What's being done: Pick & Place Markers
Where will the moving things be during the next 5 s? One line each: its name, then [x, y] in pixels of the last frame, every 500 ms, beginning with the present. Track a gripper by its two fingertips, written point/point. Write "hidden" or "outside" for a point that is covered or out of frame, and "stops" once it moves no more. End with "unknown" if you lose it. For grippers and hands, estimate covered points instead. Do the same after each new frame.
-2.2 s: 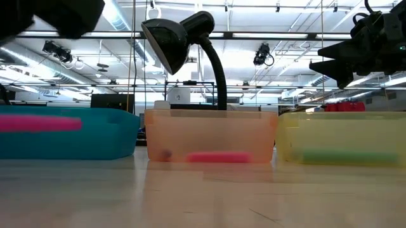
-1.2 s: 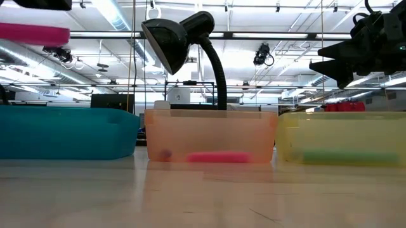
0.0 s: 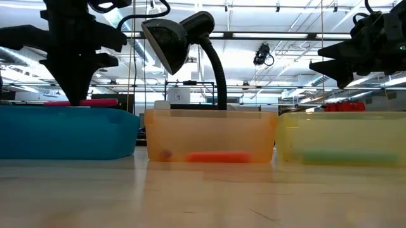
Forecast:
robot's left gripper: [82, 105]/[80, 105] [85, 105]/[77, 106] [88, 105]/[73, 106] [82, 101]/[65, 101] [61, 87]/[44, 81] [32, 78]/[20, 67] [3, 71]/outside outside outside outside outside

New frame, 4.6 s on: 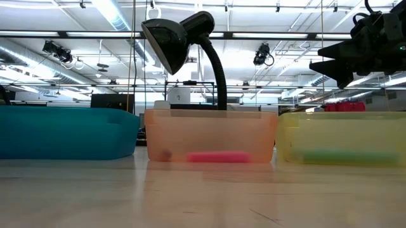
yellow marker: hidden hidden hidden hidden [9, 135] [36, 116] [63, 96] [74, 95] [80, 98] hidden hidden
robot's left gripper: outside outside outside outside outside outside [48, 93]/[46, 92] [62, 96]/[60, 95] [65, 109]/[63, 109] [52, 134]/[50, 134] [49, 139]/[45, 139]

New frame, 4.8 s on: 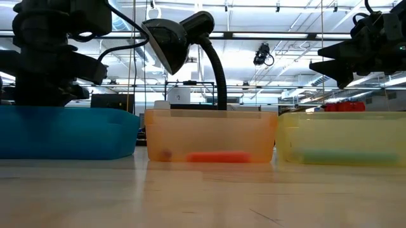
robot's left gripper: [49, 139]/[46, 139] [53, 139]/[43, 139] [54, 136]/[39, 136] [54, 118]/[43, 116] [32, 101]/[33, 97] outside outside outside outside outside outside

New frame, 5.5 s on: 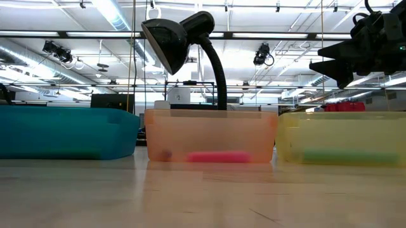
pink marker: hidden hidden [9, 76] [19, 60] [36, 51] [55, 55] [68, 77] [81, 100] hidden hidden hidden
robot's left gripper: outside outside outside outside outside [61, 60]/[58, 60] [73, 86]/[70, 86] [85, 106]/[83, 106] [90, 113]/[86, 114] [104, 108]/[88, 111] [119, 91]/[103, 90]

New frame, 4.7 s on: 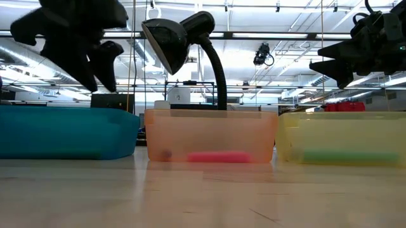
robot's left gripper: [115, 93]/[97, 93] [120, 86]/[105, 83] [109, 69]/[94, 62] [106, 47]/[94, 37] [104, 34]/[92, 22] [108, 51]/[100, 42] [105, 64]/[109, 60] stops

